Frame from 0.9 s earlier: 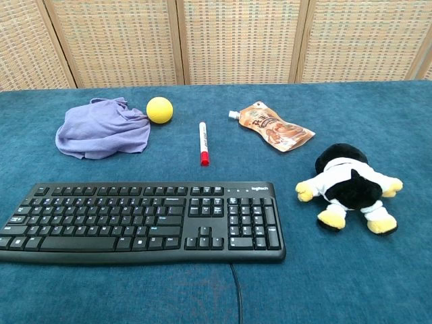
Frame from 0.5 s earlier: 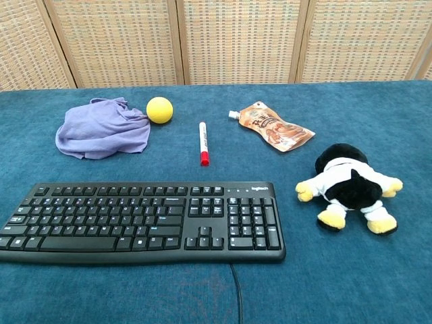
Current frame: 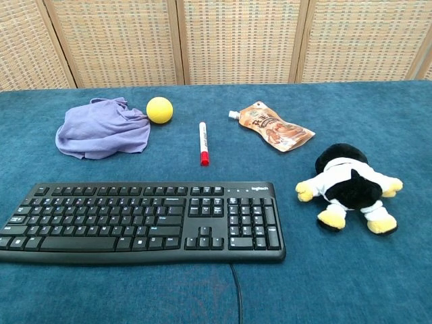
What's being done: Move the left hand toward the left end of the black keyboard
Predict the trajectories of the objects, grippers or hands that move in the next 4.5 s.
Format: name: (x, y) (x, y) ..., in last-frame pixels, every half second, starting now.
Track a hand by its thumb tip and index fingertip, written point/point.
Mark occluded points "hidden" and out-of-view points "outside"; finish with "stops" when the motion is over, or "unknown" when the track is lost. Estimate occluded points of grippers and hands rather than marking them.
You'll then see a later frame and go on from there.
left hand: outside outside outside outside outside outside (0, 246)/(4, 227) (0, 244)/(9, 227) (0, 238)/(10, 220) (0, 213)/(13, 188)

